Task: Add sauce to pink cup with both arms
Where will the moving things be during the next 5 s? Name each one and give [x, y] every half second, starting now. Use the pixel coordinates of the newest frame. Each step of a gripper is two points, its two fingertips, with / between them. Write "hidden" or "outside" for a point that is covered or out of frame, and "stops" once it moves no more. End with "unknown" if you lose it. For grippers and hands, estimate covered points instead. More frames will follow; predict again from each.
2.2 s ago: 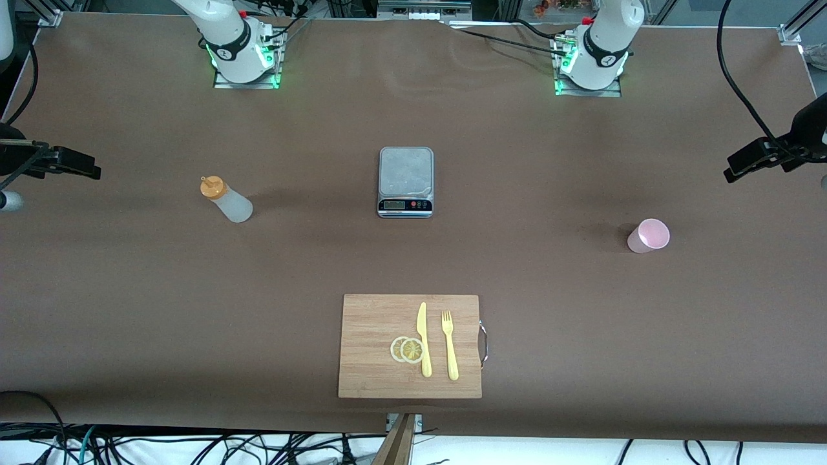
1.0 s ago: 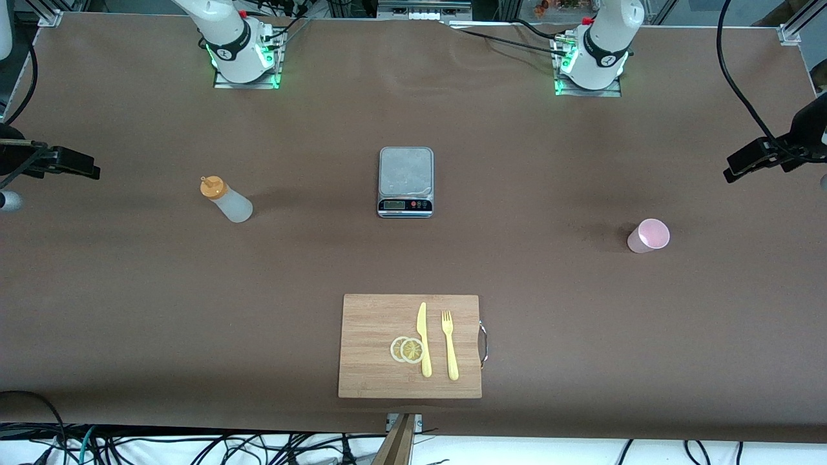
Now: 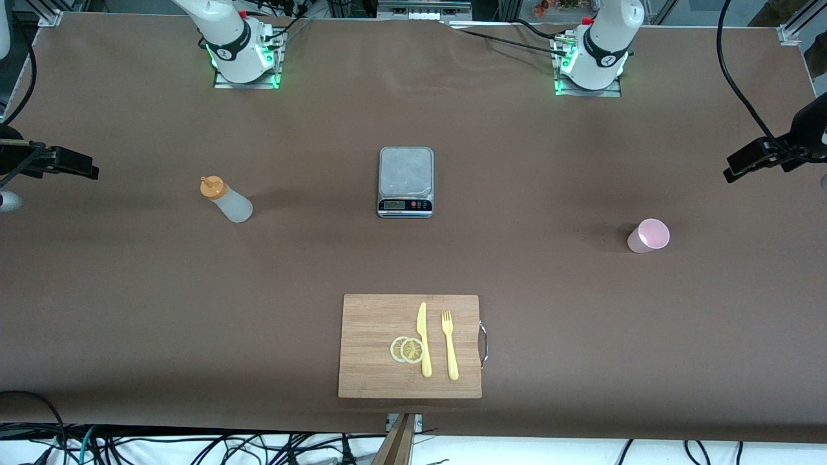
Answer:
pink cup: [649, 235] [649, 235] [649, 235] [649, 235] [649, 235] [649, 235] [649, 235] [649, 235] [649, 235] [642, 235] [625, 234]
robot's left gripper: [728, 177]/[780, 167] [728, 177]/[780, 166] [727, 177]/[778, 167] [733, 185]/[781, 179] [708, 203]/[750, 202] [676, 211]/[713, 211] [660, 222]/[695, 223] [658, 227]/[692, 229] [658, 231]/[682, 232] [661, 235]/[663, 235] [662, 236]/[664, 236]

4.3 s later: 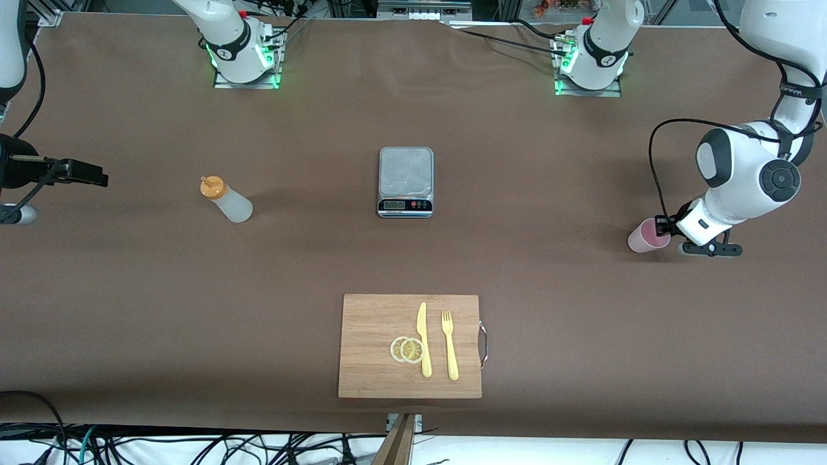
pink cup: [649, 235] [632, 234] [615, 234] [528, 214] [450, 191] [410, 172] [402, 165] stops
robot's left gripper: [657, 233]/[670, 234] [664, 238]/[665, 238] [629, 233]/[631, 233] [537, 211]/[539, 210] [453, 182]/[455, 181] [416, 166]/[418, 166] [409, 157]/[410, 157] [412, 158]/[413, 157] [414, 159]/[415, 159] [410, 162]/[420, 157] [401, 166]/[432, 153]
robot's right gripper: [54, 180]/[104, 181] [55, 181]/[104, 182] [55, 181]/[104, 182] [55, 181]/[104, 182] [54, 181]/[103, 182] [50, 181]/[101, 180] [54, 186]/[103, 180] [55, 194]/[101, 176] [77, 210]/[110, 184] [106, 224]/[122, 189] [138, 226]/[140, 190]

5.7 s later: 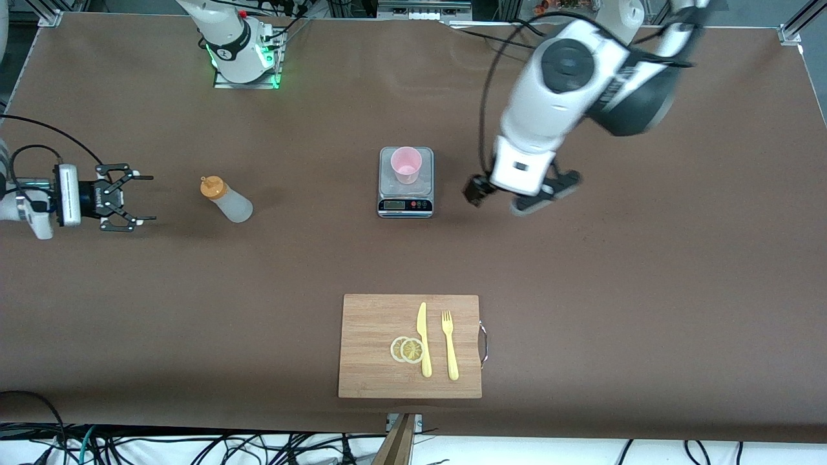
sauce bottle with orange cap: [227, 200] [227, 200] [228, 201] [230, 201] [230, 204] [229, 209] [236, 217] [253, 228] [287, 232] [320, 223] [334, 212]
robot's left gripper: [472, 199]/[509, 182] [593, 251]/[629, 230] [683, 264]/[719, 245] [715, 244]/[757, 229] [716, 186]/[765, 174] [718, 155]/[768, 145] stops
robot's right gripper: [156, 217]/[153, 180] [189, 212]/[187, 178] [211, 217]/[210, 184] [228, 221]/[227, 188] [243, 221]/[240, 189] [252, 213]/[250, 197] [253, 221]/[251, 210] [267, 237]/[266, 225] [305, 245]/[304, 233] [326, 241]/[324, 229] [331, 229]/[328, 217]

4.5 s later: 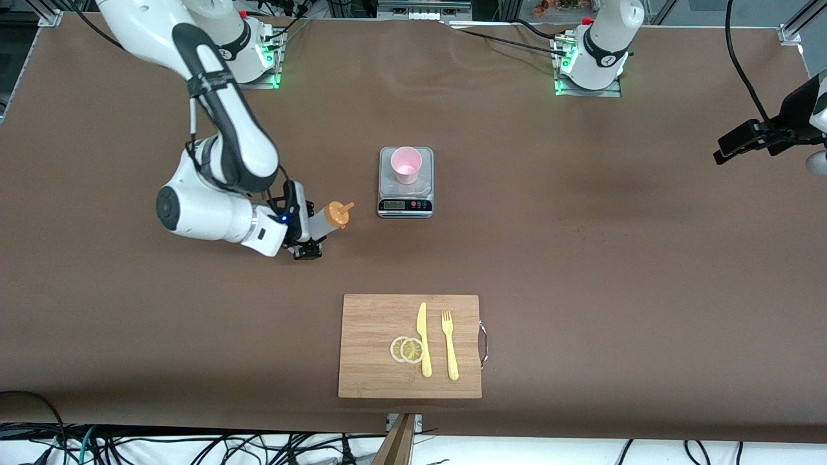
sauce bottle with orange cap: [322, 222] [334, 211] [346, 204] [355, 197] [358, 189] [358, 184] [357, 179] [357, 174] [358, 168] stops
robot's right gripper: [326, 240]/[325, 228] [332, 228]/[329, 217] [352, 214]/[349, 203] [351, 213]/[347, 202] [357, 204]/[352, 193] [350, 199]/[346, 188] [350, 193]/[346, 182] [350, 189]/[346, 178] [348, 183]/[345, 172] stops

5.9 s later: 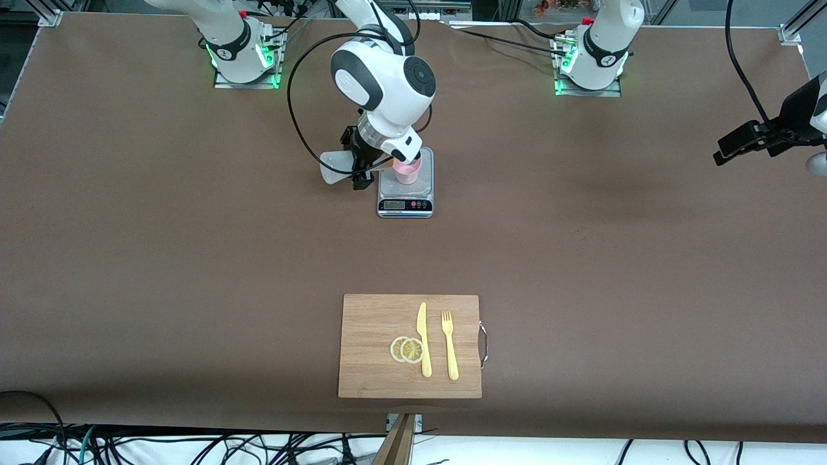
sauce bottle with orange cap: [357, 164] [355, 170] [354, 175] [342, 189] [318, 201] [273, 204] [233, 203] [214, 197] stops
robot's right gripper: [346, 179]/[343, 168] [353, 182]/[350, 171] [349, 188]/[345, 177] [343, 199]/[339, 187] [314, 218]/[309, 207] [277, 224]/[272, 213] [250, 214]/[246, 204] [234, 201]/[230, 191] [232, 195]/[228, 185] stops

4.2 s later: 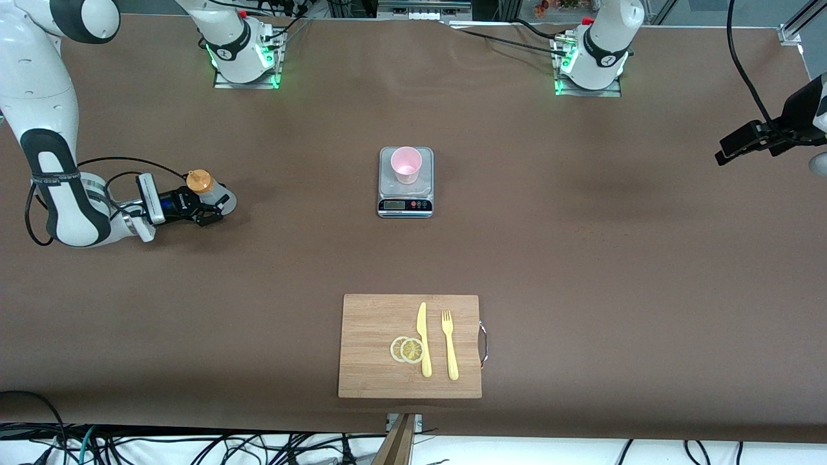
robot's right gripper: [234, 194]/[230, 184] [236, 195]/[232, 184] [233, 206]/[224, 176] [222, 212]/[214, 181] [197, 218]/[191, 187] [154, 232]/[148, 195] [155, 247]/[149, 206] [169, 244]/[175, 204] [193, 240]/[222, 211] [213, 219]/[251, 204] [167, 220]/[207, 201]

